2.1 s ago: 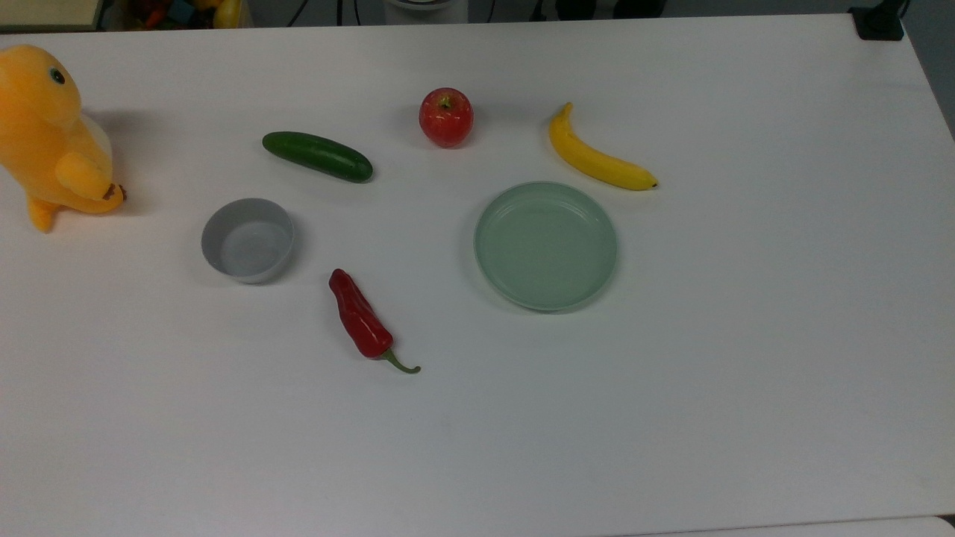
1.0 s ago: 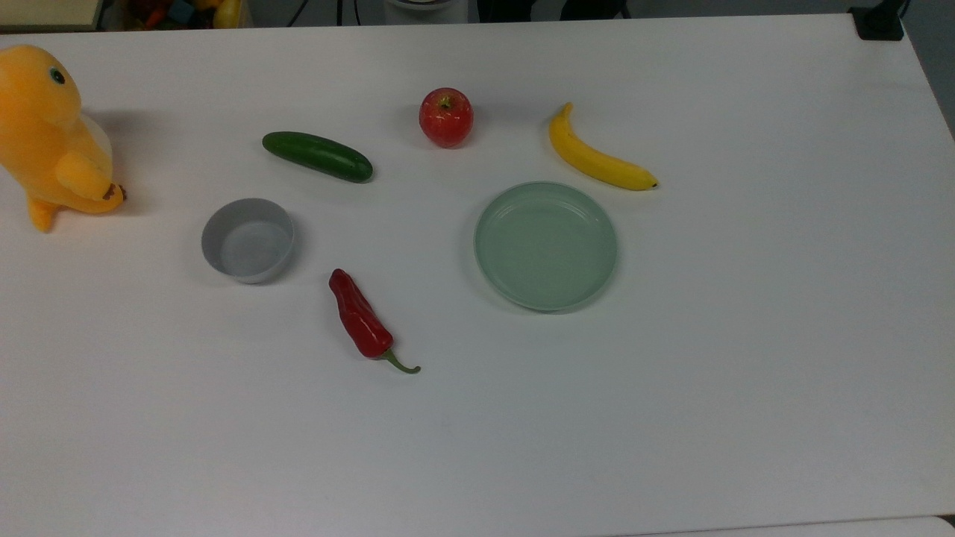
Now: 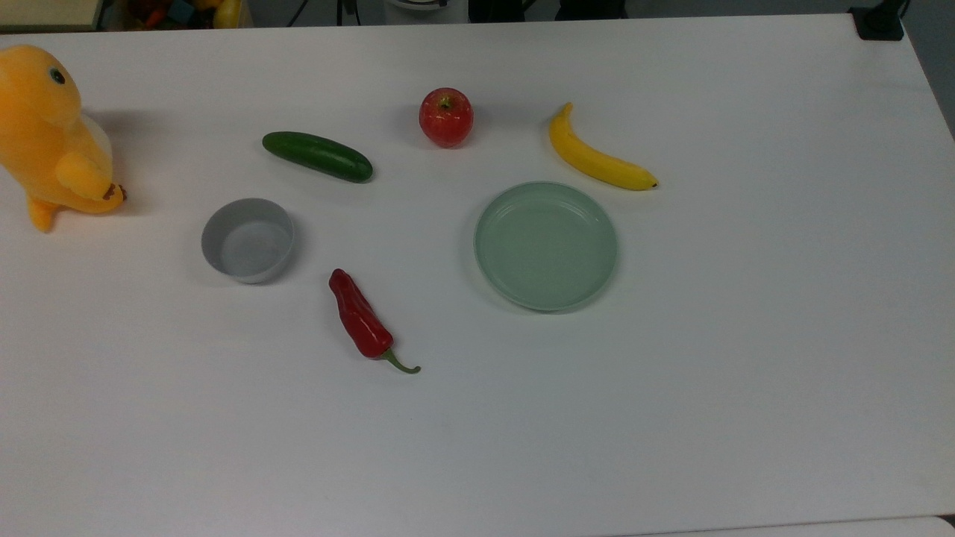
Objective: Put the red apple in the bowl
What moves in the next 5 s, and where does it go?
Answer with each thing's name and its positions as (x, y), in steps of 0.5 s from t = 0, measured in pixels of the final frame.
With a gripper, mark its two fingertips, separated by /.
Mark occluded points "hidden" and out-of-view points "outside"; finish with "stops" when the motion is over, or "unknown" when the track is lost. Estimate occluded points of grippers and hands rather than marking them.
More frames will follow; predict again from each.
red apple: (446, 118) (446, 118) (446, 118) (446, 118) (446, 118) (446, 118) (446, 118) (446, 118) (441, 119) (418, 97) (367, 79)
gripper: (354, 9)/(437, 0) (358, 26)/outside (382, 29)/outside (409, 21)/outside (408, 69)/(470, 47) (406, 103)/(464, 87) (413, 115)/(470, 101) (416, 116)/(472, 101) (417, 117)/(462, 107) (398, 103)/(447, 94) (341, 45)/(402, 39)

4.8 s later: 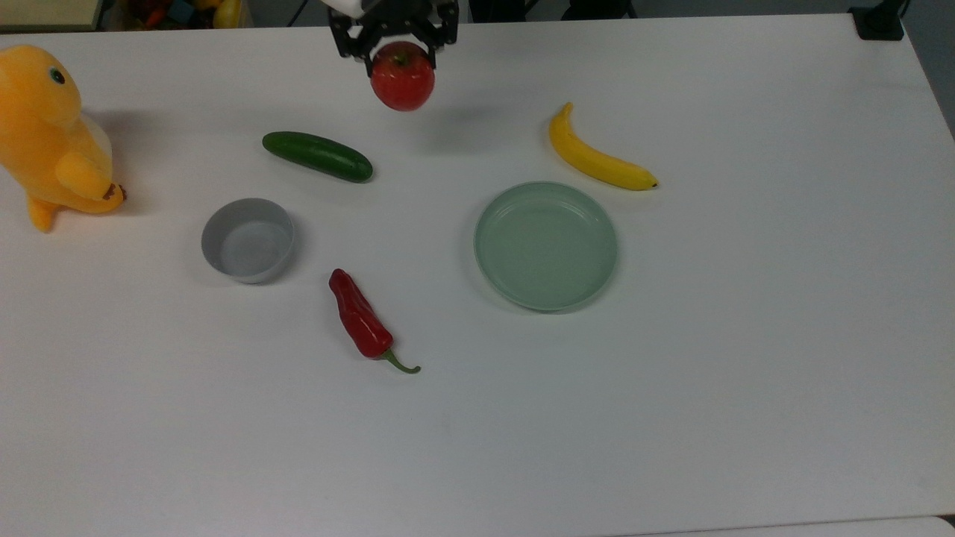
red apple: (401, 76) (325, 84) (263, 127) (238, 201) (237, 234) (242, 247) stops
gripper: (373, 72)/(428, 64) (304, 47)/(367, 44) (230, 118)/(293, 119) (204, 199)/(264, 197) (211, 230)/(267, 227) (215, 241)/(270, 238) (208, 238)/(276, 234) (208, 200)/(283, 196) (262, 88)/(344, 84) outside outside

